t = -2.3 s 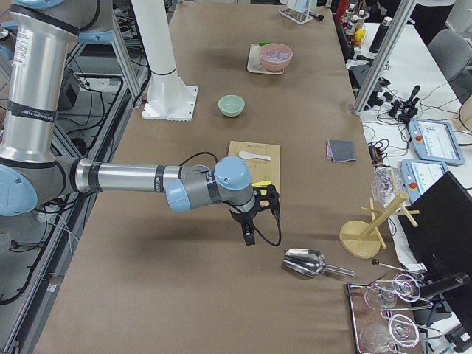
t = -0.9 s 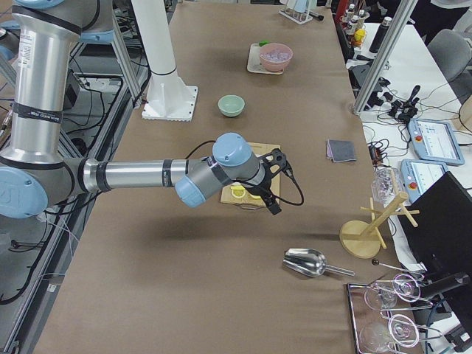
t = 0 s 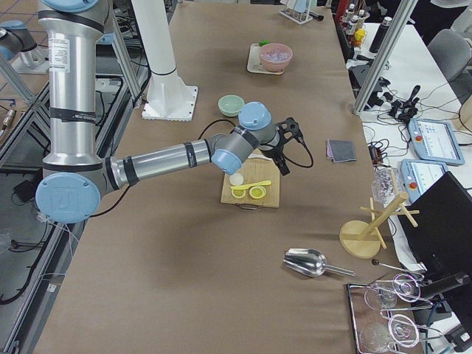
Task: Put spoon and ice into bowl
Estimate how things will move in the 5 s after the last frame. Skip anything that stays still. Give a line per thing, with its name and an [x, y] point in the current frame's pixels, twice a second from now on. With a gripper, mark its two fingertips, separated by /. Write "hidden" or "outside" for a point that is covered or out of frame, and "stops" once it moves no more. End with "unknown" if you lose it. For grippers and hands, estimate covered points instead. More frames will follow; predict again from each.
robot's left gripper: outside/[279, 1] [283, 20]/[277, 26] [278, 40]/[273, 47] [276, 49]/[272, 56] [277, 52]/[273, 58] [277, 54]/[273, 60] [277, 56]/[274, 61] [276, 58]/[273, 63] [276, 60]/[273, 63] [276, 59]/[274, 62] [279, 52]/[277, 55]
robot's right gripper: [275, 152]/[285, 171] [273, 144]/[279, 161] [271, 144]/[276, 160] stops

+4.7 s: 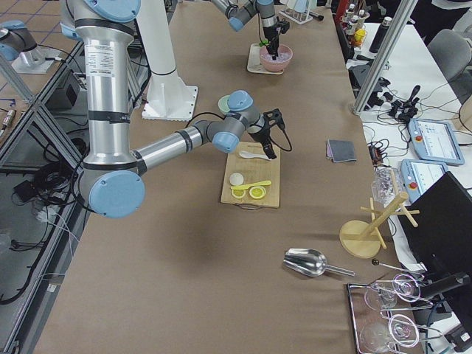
white spoon: [253, 156] [253, 156] [253, 156] [253, 156] [253, 156] [253, 156] [253, 156] [253, 156] [253, 156] [254, 152] [256, 142]
clear ice cube: [274, 58] [267, 65] [260, 72] hidden hidden hidden hidden hidden hidden hidden hidden
robot's left gripper: [276, 57]/[274, 60] [279, 53]/[278, 55] [261, 71]/[260, 72] [239, 93]/[238, 93] [236, 100]/[236, 100] [244, 85]/[242, 87] [271, 50]/[269, 55] [278, 24]/[274, 31] stops
robot's right gripper: [269, 142]/[274, 158] [269, 142]/[274, 157] [268, 141]/[274, 156] [268, 140]/[274, 155] [268, 139]/[274, 154] [268, 140]/[273, 155] [266, 142]/[267, 158] [261, 148]/[261, 162] [256, 153]/[256, 162] [257, 153]/[257, 158] [259, 146]/[259, 147]

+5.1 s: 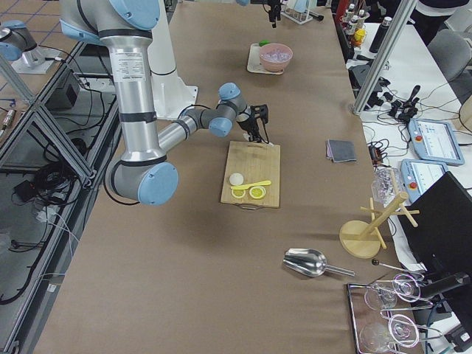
white spoon: [257, 139] [249, 128] [242, 116] [235, 107] stops
robot's left gripper: [278, 20]/[274, 27] [279, 21]/[275, 28] [280, 21]/[275, 28] [281, 21]/[276, 28] [281, 21]/[277, 28] [282, 10]/[278, 18] outside outside outside outside outside
robot's right gripper: [260, 140]/[260, 141] [255, 115]/[255, 116] [242, 105]/[242, 106] [238, 106]/[238, 107] [242, 100]/[239, 111] [259, 103]/[257, 115] [276, 121]/[280, 134] [284, 158]/[294, 175] [258, 210]/[266, 234] [240, 228]/[244, 254] [237, 229]/[240, 255]

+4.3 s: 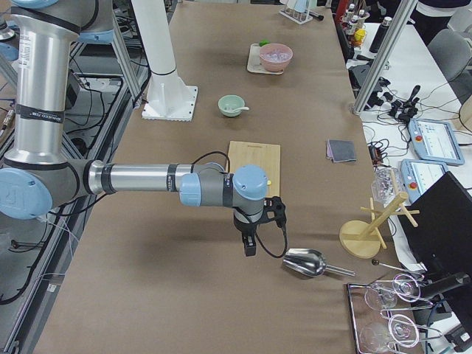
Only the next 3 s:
robot's right gripper: [244, 225]/[248, 250] [238, 229]/[241, 255] [234, 230]/[237, 256] [232, 231]/[234, 257] stops

